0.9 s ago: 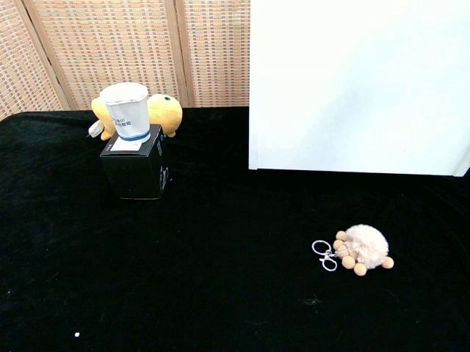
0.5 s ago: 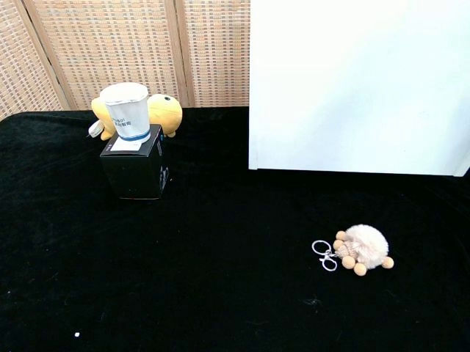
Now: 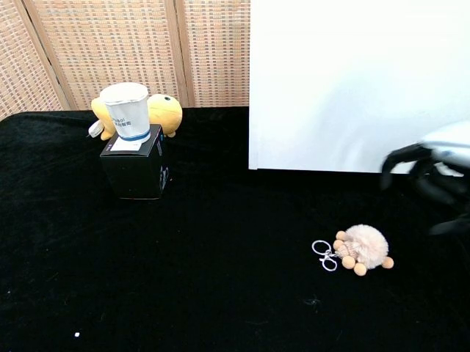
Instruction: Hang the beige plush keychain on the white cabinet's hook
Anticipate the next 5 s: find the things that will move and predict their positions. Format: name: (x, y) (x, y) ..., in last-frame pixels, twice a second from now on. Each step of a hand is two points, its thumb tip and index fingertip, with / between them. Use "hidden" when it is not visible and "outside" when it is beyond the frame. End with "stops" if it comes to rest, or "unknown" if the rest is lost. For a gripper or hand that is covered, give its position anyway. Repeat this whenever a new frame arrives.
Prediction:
beige plush keychain: (359, 250) (359, 250) (359, 250) (359, 250) (359, 250) (359, 250) (359, 250) (359, 250) (346, 248) (333, 219) (329, 143)
five-fingered robot hand: (432, 231)/(384, 187) (367, 230)/(336, 204) (329, 235)/(309, 220) (324, 242)/(309, 228) (316, 244)/(308, 233) (313, 244)/(307, 236) (313, 246)/(308, 238) (314, 247)/(311, 241) (305, 227)/(303, 222) (316, 177)/(314, 171) (347, 88)/(345, 80)

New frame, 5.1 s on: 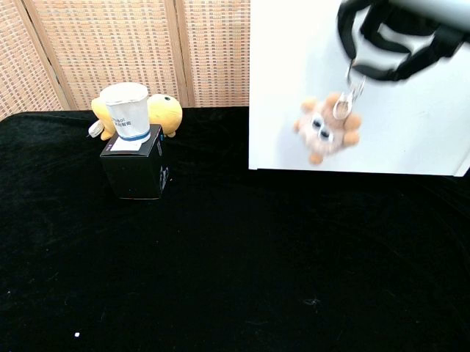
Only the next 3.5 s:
beige plush keychain: (329, 123) (395, 28) (409, 38) (420, 39) (421, 38) (421, 40) (398, 54) (398, 56)

